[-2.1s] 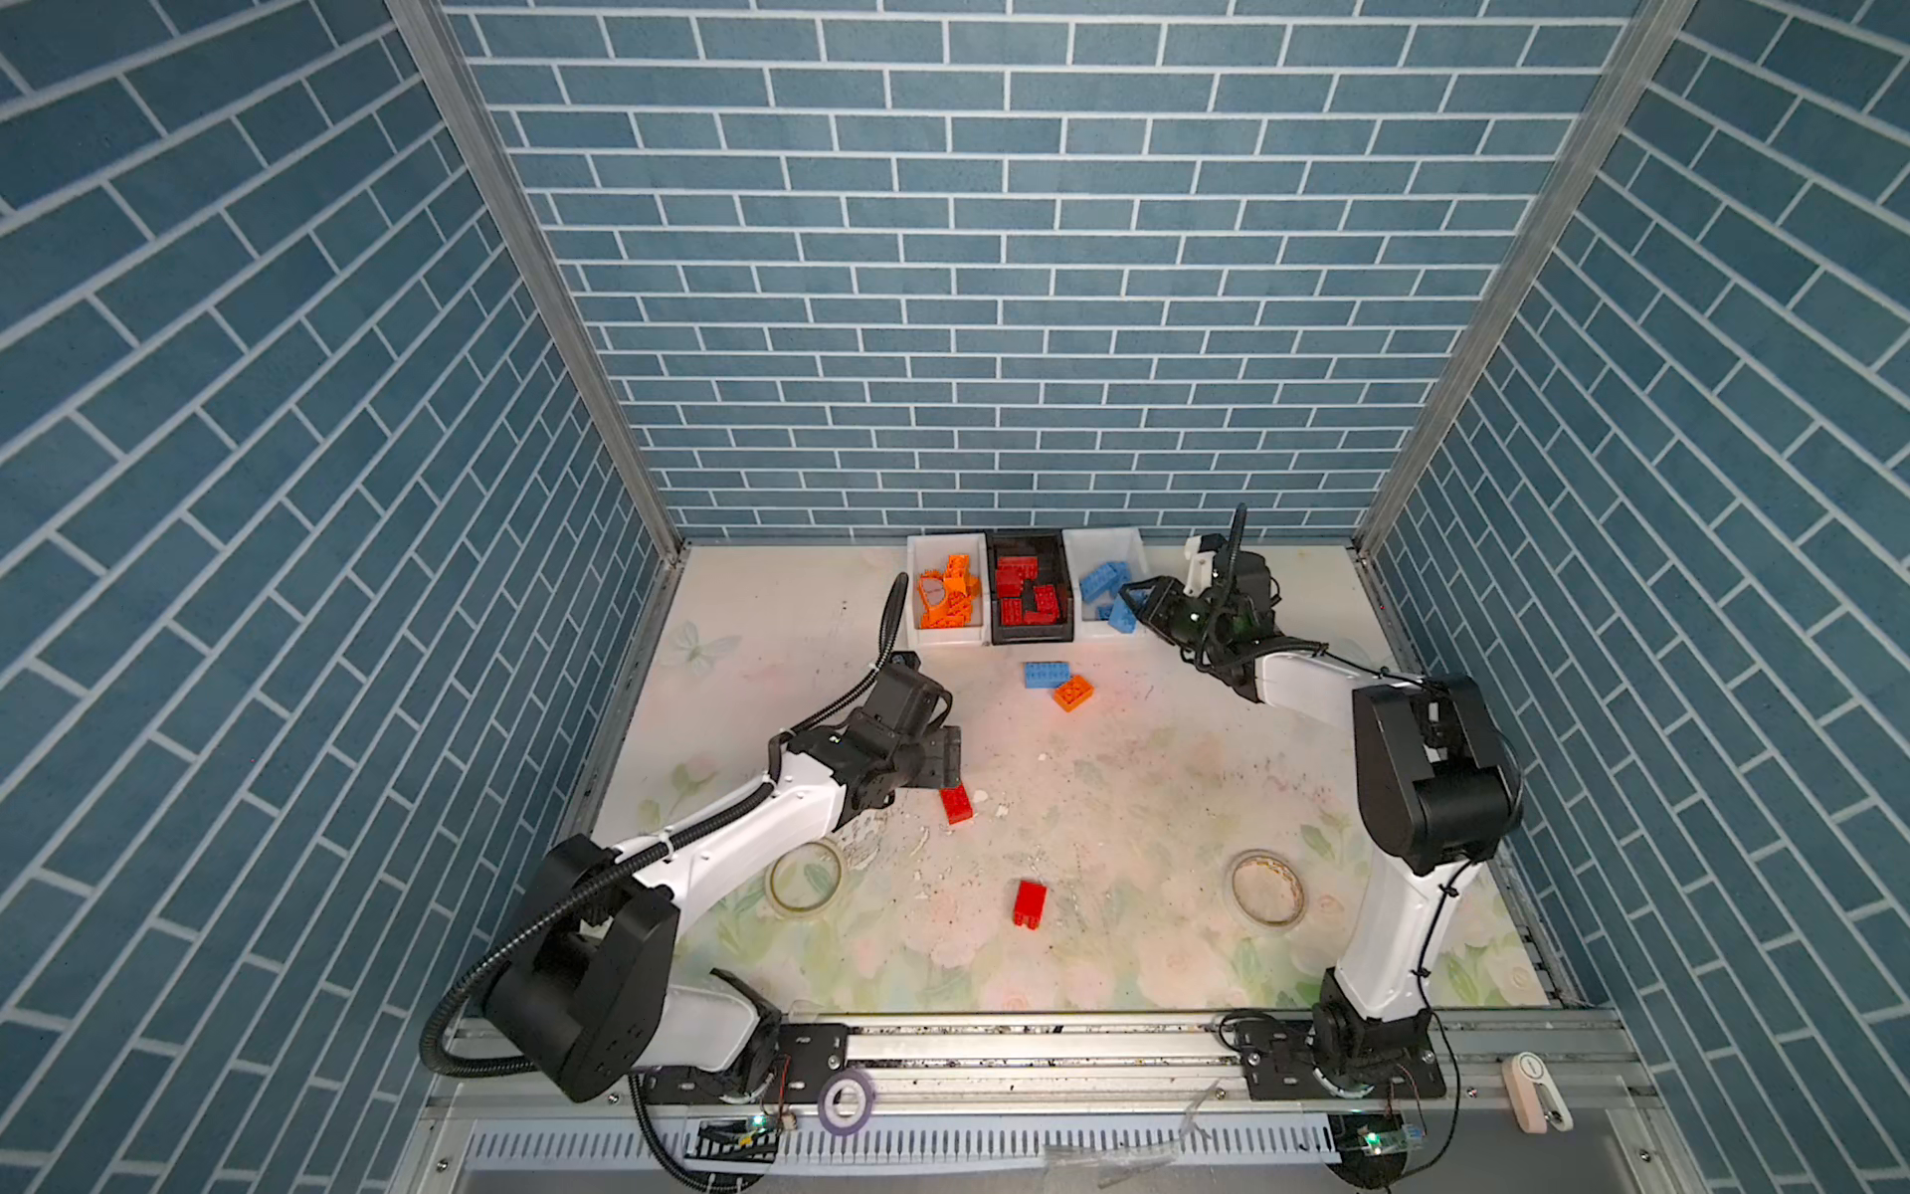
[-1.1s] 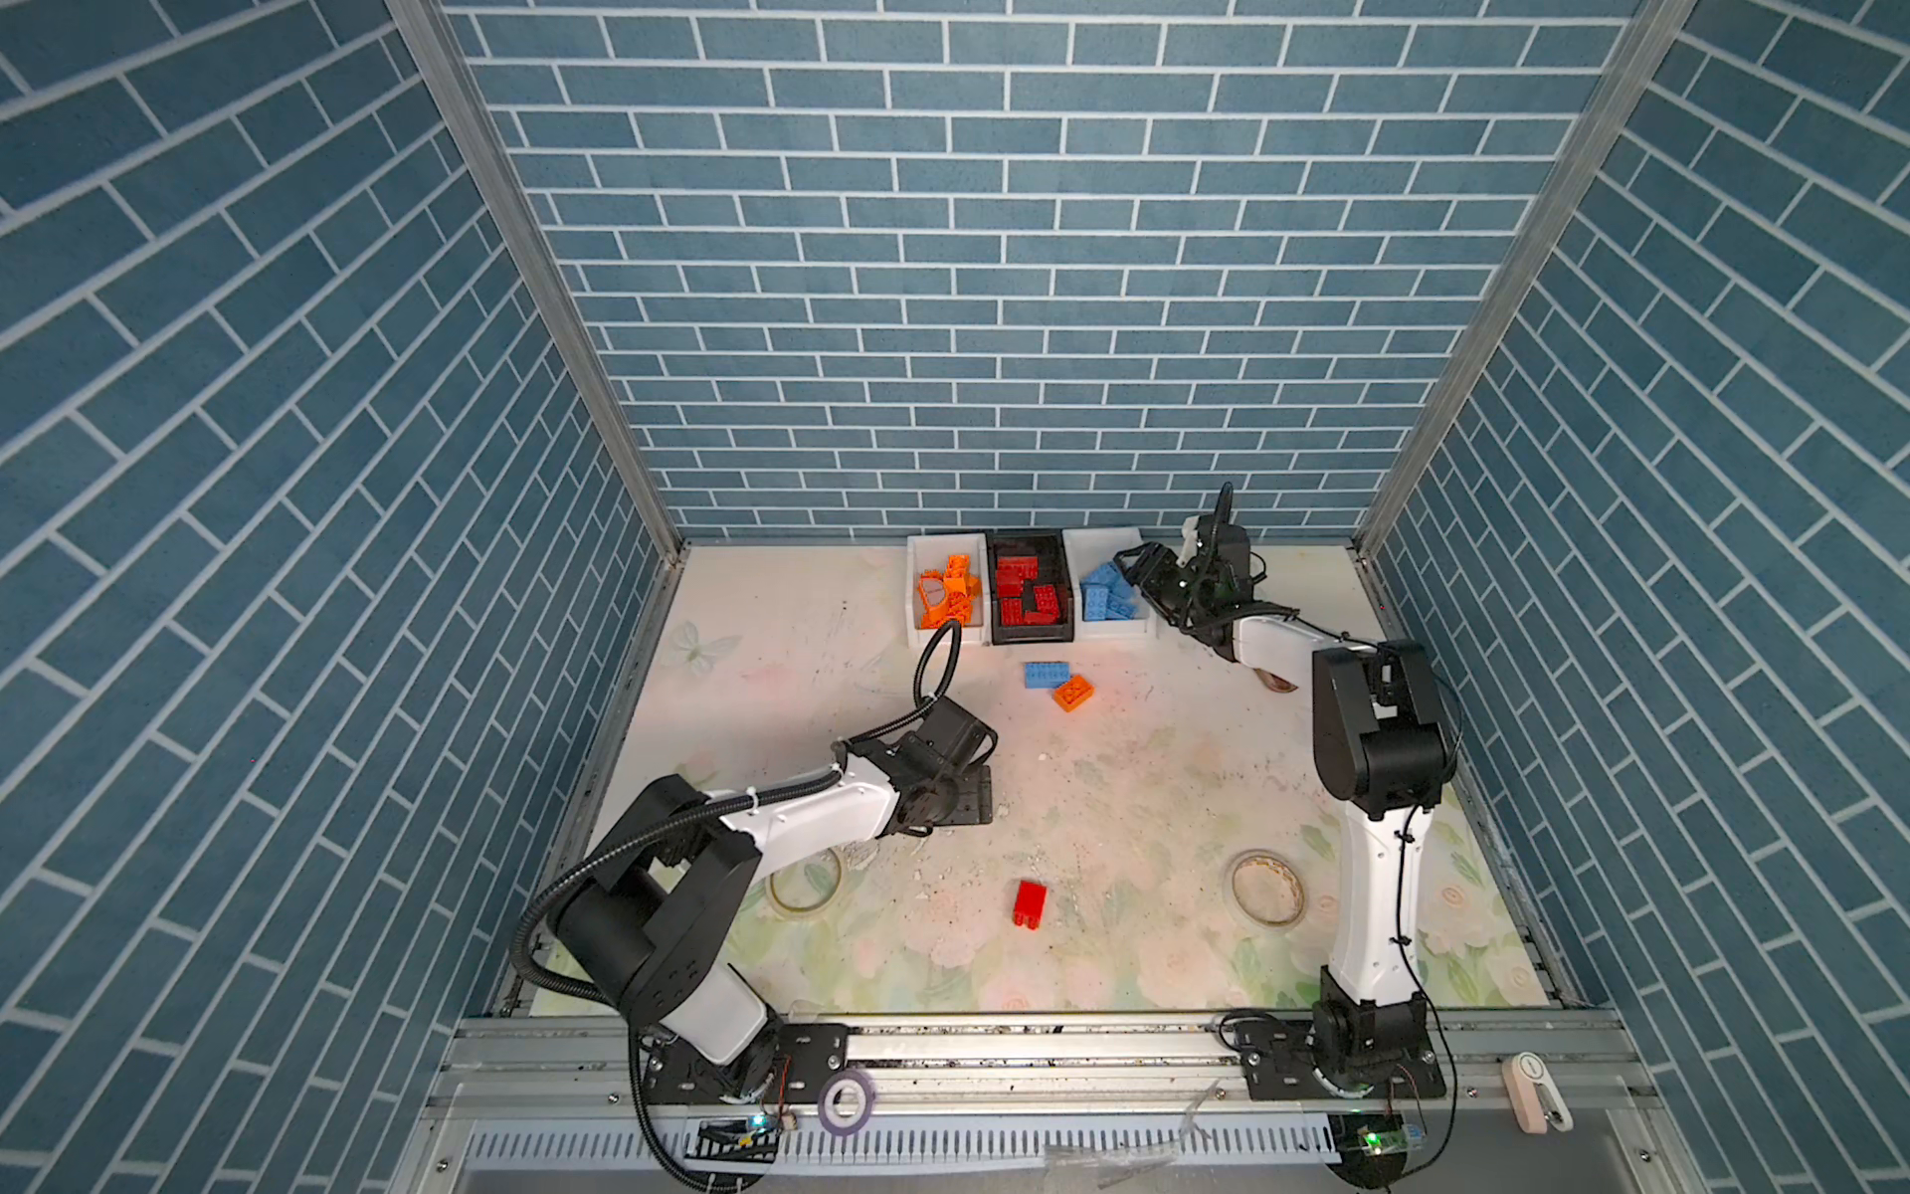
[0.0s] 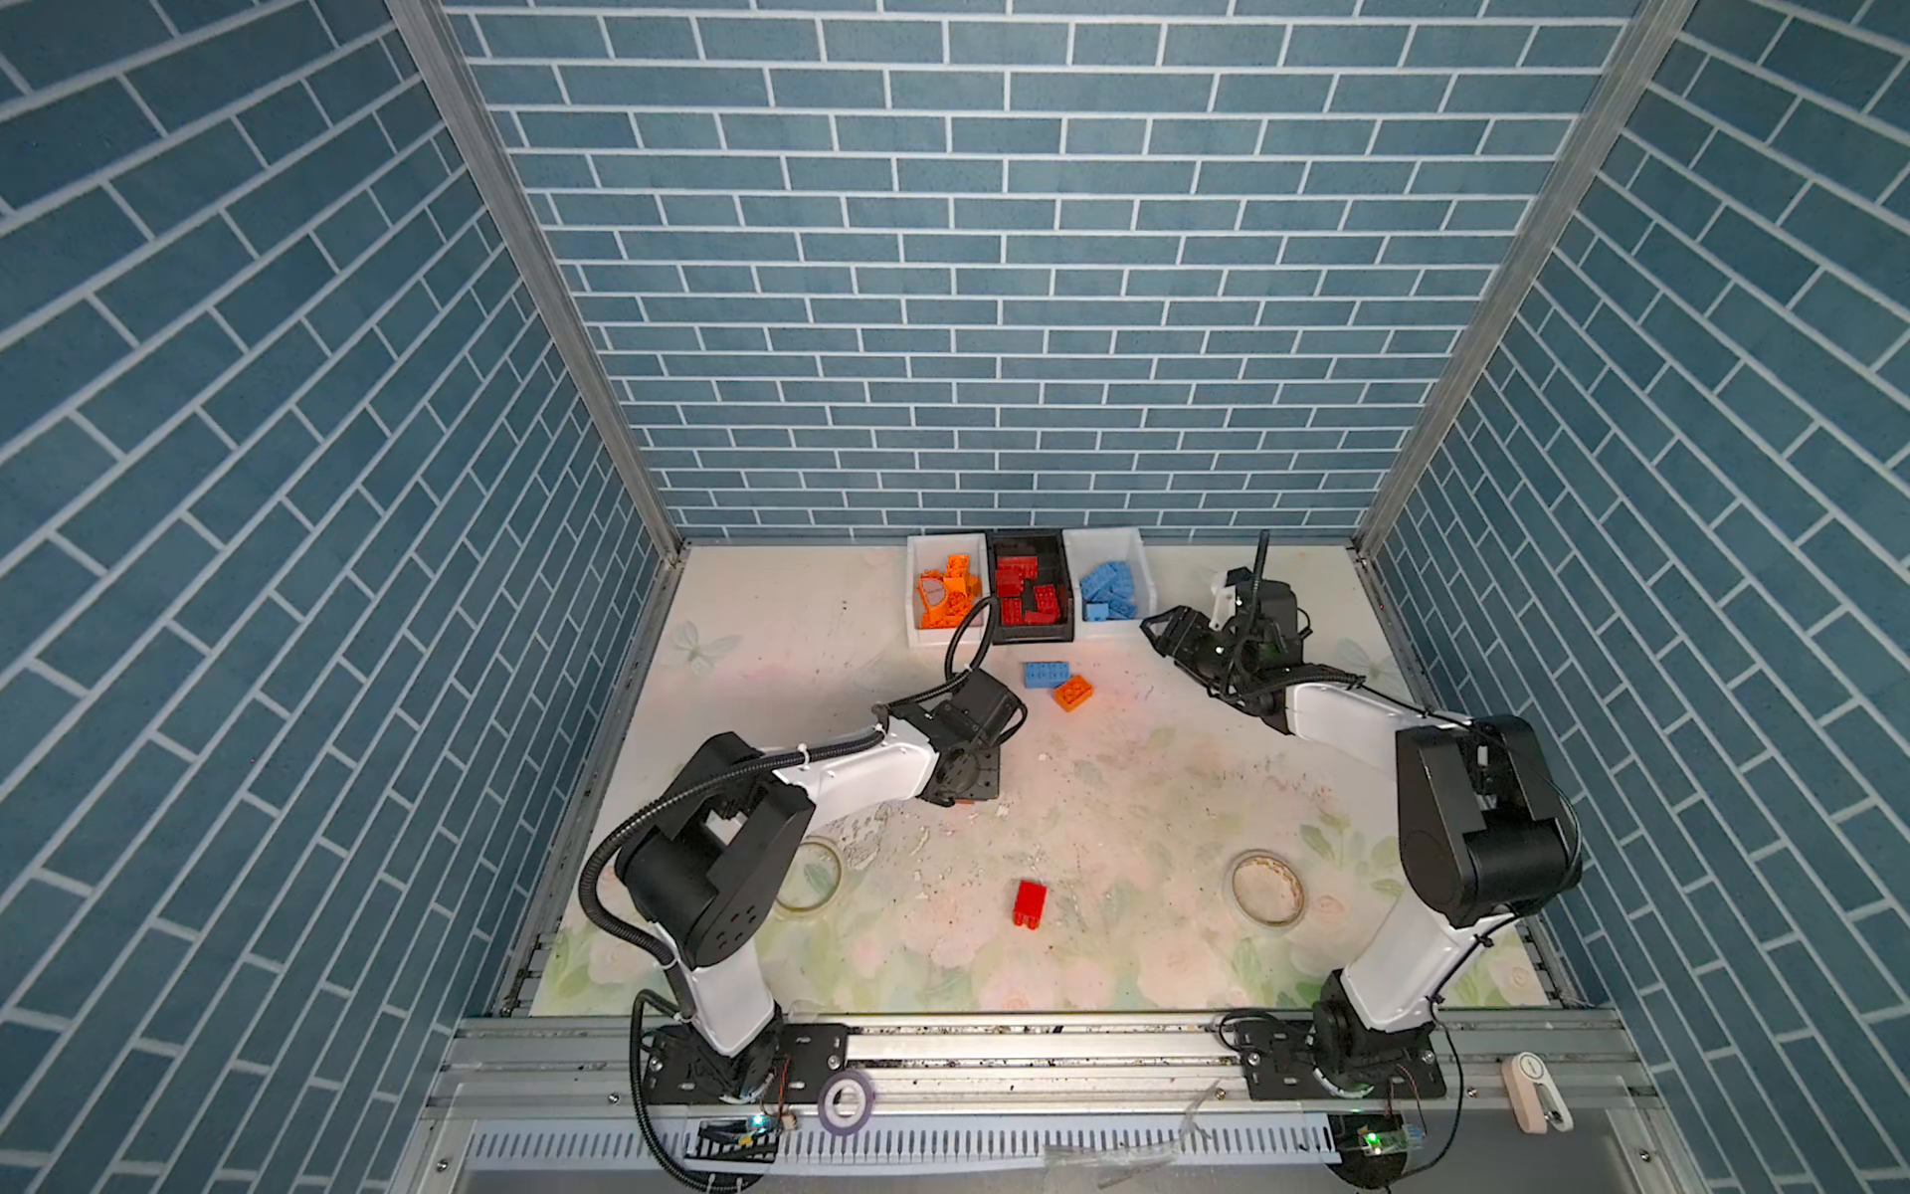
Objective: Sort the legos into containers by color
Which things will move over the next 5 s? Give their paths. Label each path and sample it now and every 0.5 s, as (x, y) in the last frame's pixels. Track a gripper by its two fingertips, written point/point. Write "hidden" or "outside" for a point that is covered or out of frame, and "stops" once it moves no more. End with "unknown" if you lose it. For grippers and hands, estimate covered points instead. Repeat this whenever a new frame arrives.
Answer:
red lego brick: (1027, 901) (1027, 901) (1027, 901) (1027, 901) (1027, 901) (1027, 901) hidden hidden hidden (1052, 773) (1057, 684)
robot's left gripper: (955, 777)/(978, 778) (986, 704)/(1008, 705) (1010, 624)/(1030, 624) (1026, 578)/(1045, 578) (1023, 567)/(1047, 566) (1012, 564)/(1045, 562) (1009, 544)/(1044, 543) (1004, 561)/(1039, 560) (987, 586)/(1023, 585) (959, 638)/(998, 638) (934, 682)/(974, 684)
robot's right gripper: (1145, 624)/(1170, 644) (1123, 687)/(1153, 696) (1085, 757)/(1117, 750) (1035, 848)/(1069, 815) (1014, 907)/(1044, 856) (1010, 923)/(1038, 867) (1011, 924)/(1033, 878) (1012, 911)/(1027, 881) (1024, 862)/(1043, 838) (1037, 775)/(1057, 763) (1036, 679)/(1053, 678)

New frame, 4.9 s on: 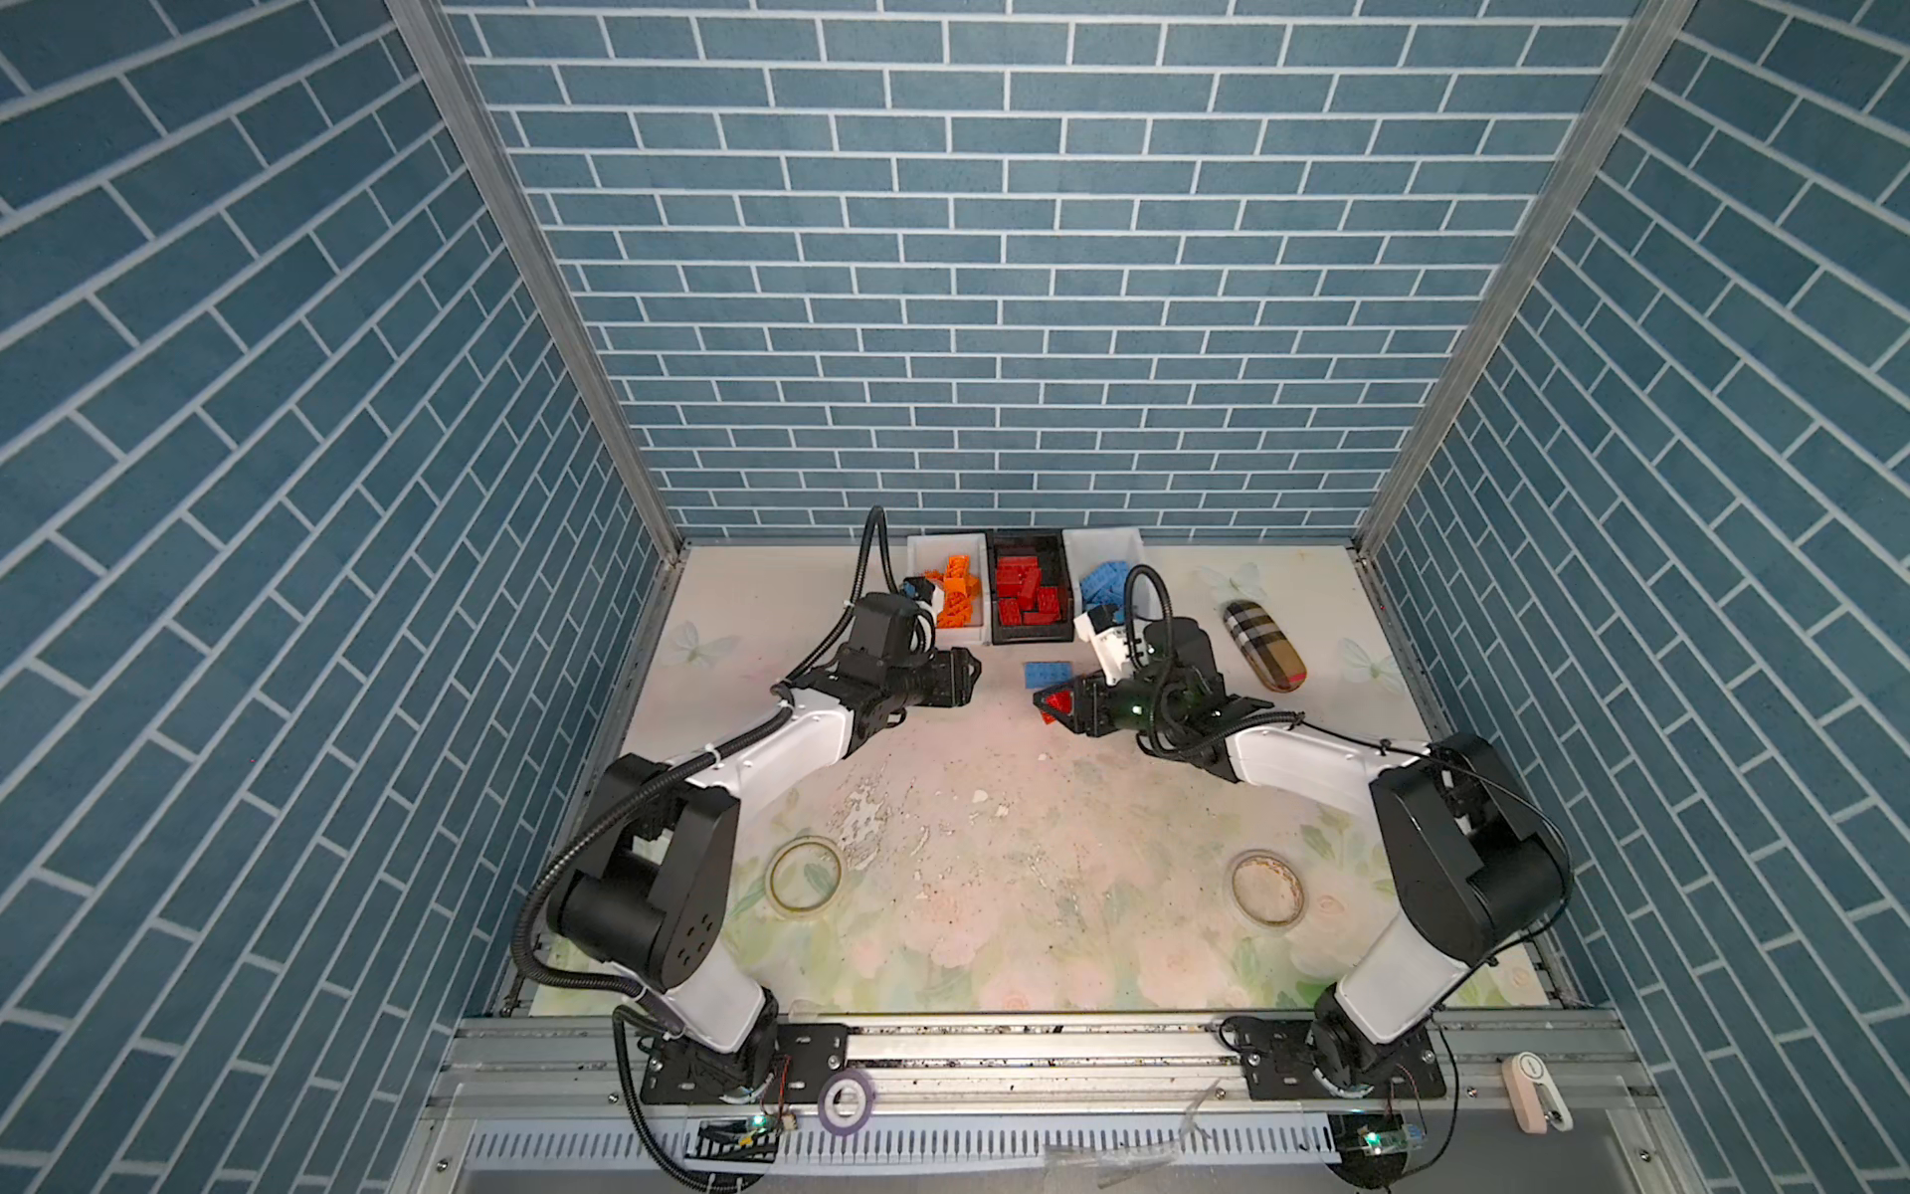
red lego brick: (1056, 701) (1059, 612) (1056, 566) (1044, 563) (1030, 579) stops
robot's left gripper: (940, 667)/(979, 668) (933, 716)/(974, 721) (947, 742)/(988, 750) (953, 746)/(994, 754) (964, 749)/(1005, 758) (1008, 720)/(1046, 736) (1034, 700)/(1069, 721) (1054, 679)/(1086, 701) (1065, 683)/(1089, 701) stops
robot's right gripper: (1037, 697)/(1055, 693) (1035, 597)/(1047, 601) (1037, 553)/(1047, 561) (1029, 539)/(1042, 547) (1029, 539)/(1049, 547) (1055, 538)/(1077, 545) (1119, 603)/(1143, 612) (1161, 635)/(1189, 645) (1174, 640)/(1203, 651) stops

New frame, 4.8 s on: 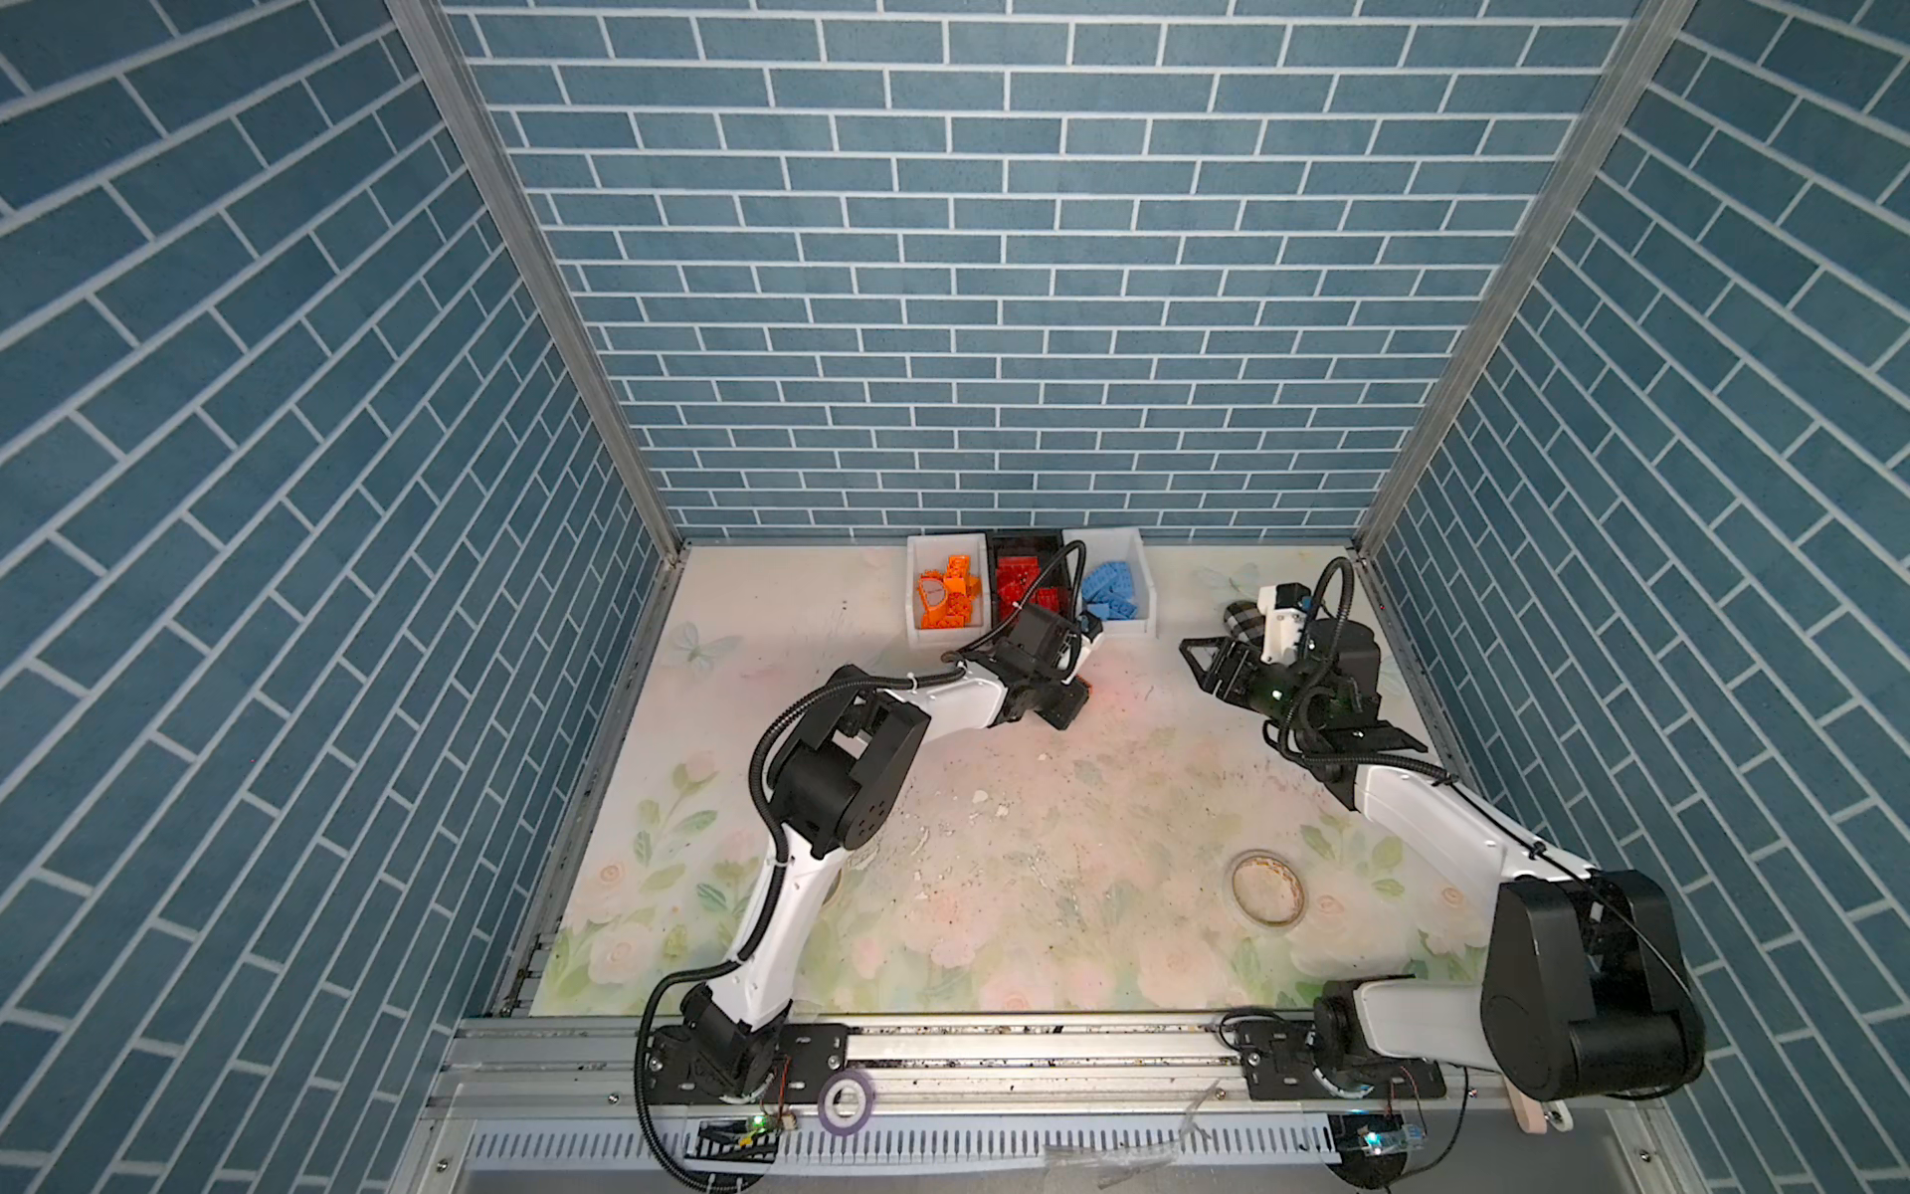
orange lego brick: hidden (1036, 636) (988, 581) (947, 543) (940, 535) (935, 570) stops
robot's left gripper: (1070, 688)/(1085, 700) (1046, 657)/(1063, 667) (977, 583)/(995, 585) (937, 550)/(953, 547) (934, 538)/(950, 534) (924, 545)/(952, 537) (900, 546)/(934, 537) (878, 619)/(915, 611) (859, 661)/(900, 653) (859, 683)/(900, 676) (858, 685)/(900, 678)
robot's right gripper: (1185, 644)/(1214, 655) (1179, 672)/(1210, 680) (1144, 702)/(1176, 705) (1111, 715)/(1148, 714) (1096, 720)/(1135, 718) (1087, 695)/(1128, 692) (1054, 675)/(1096, 669) (1031, 670)/(1077, 662) (1023, 674)/(1072, 664) (1026, 669)/(1069, 661) (1043, 683)/(1084, 675)

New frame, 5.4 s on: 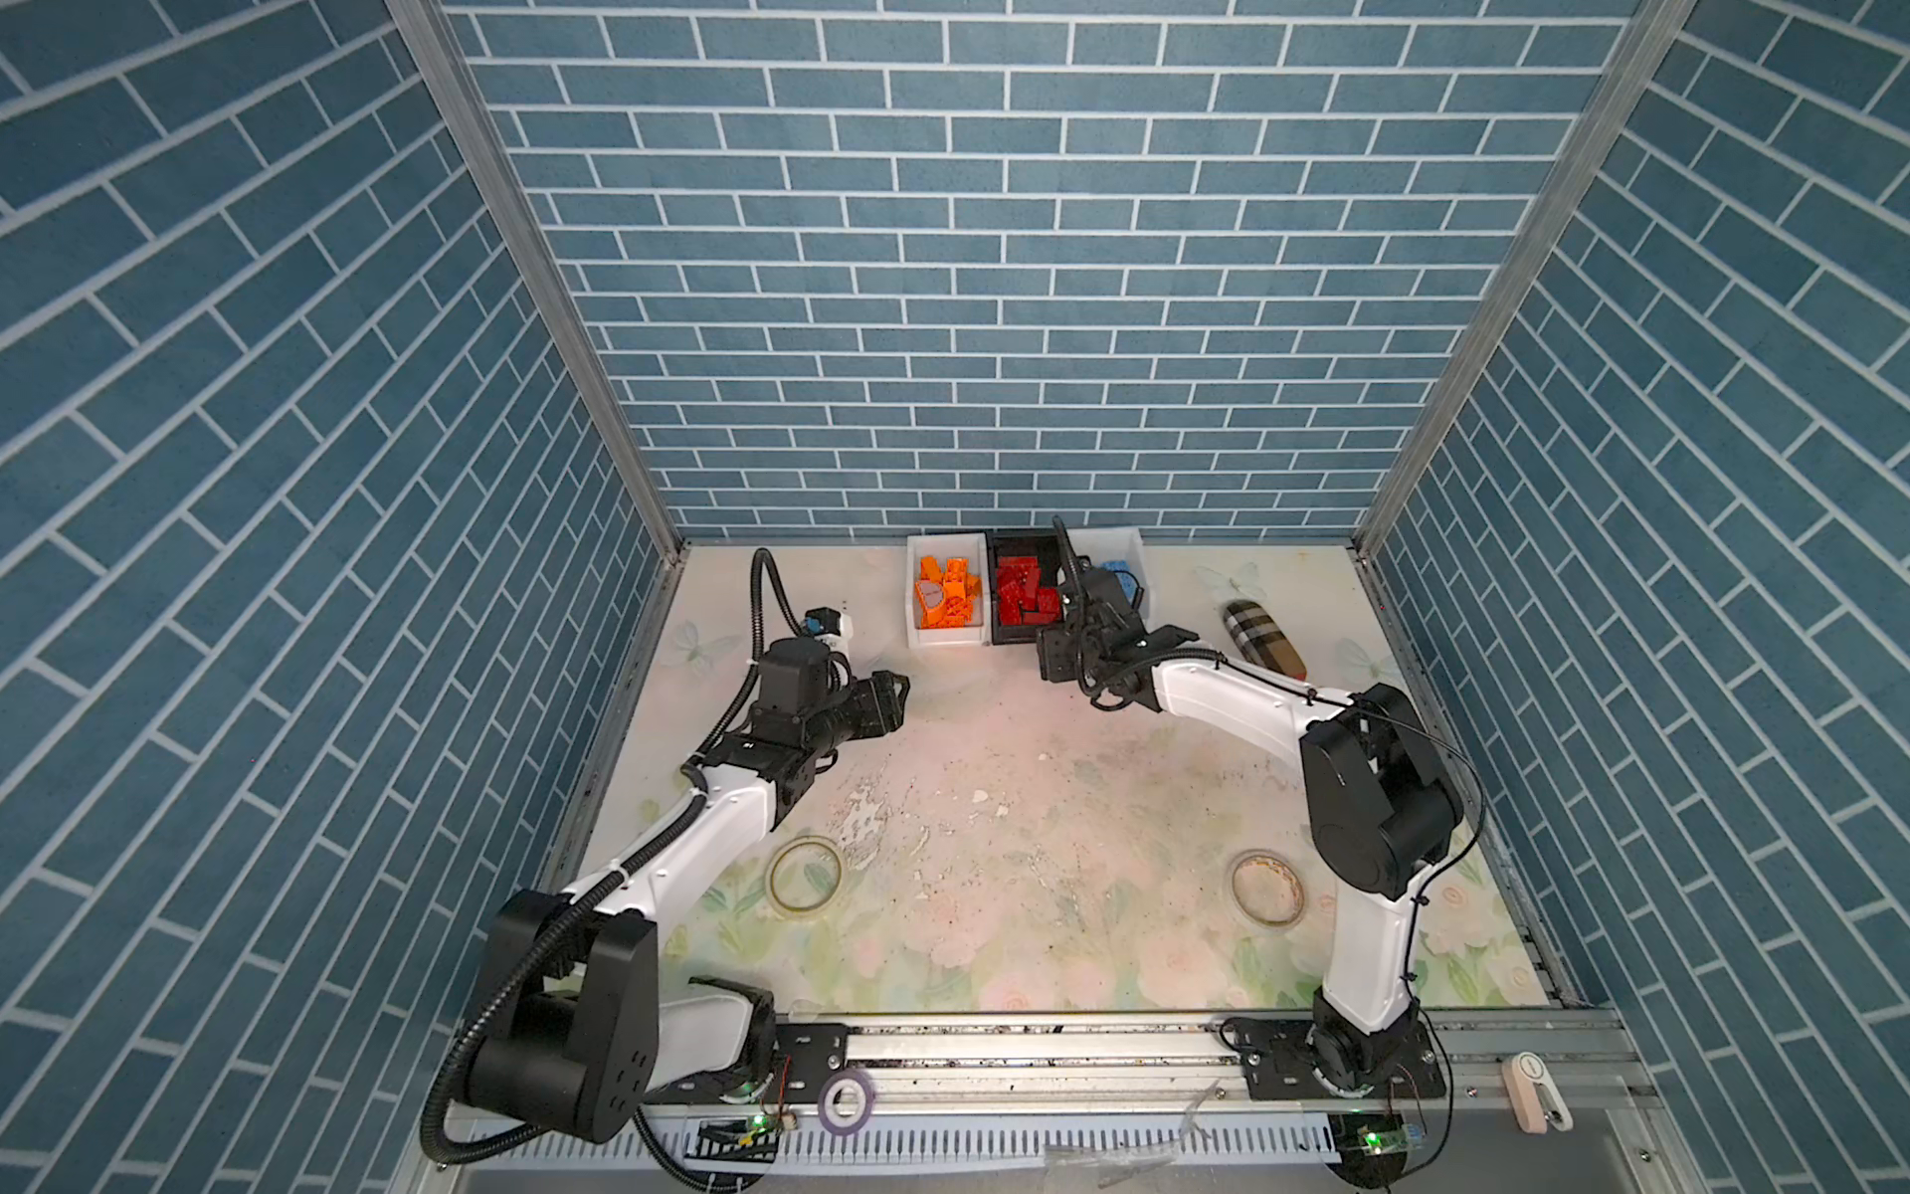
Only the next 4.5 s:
robot's left gripper: (866, 690)/(908, 684) (871, 698)/(914, 692) (871, 705)/(915, 700) (870, 711)/(917, 705) (850, 709)/(910, 704) (808, 699)/(874, 695) (753, 721)/(821, 716) (754, 712)/(819, 710) (743, 706)/(811, 701) (740, 703)/(806, 695)
robot's right gripper: (1043, 645)/(1085, 639) (1079, 577)/(1118, 579) (1093, 548)/(1129, 554) (1090, 539)/(1133, 545) (1114, 548)/(1163, 552) (1162, 607)/(1219, 607) (1239, 673)/(1309, 681) (1278, 708)/(1354, 720) (1286, 704)/(1359, 717) (1289, 697)/(1364, 712)

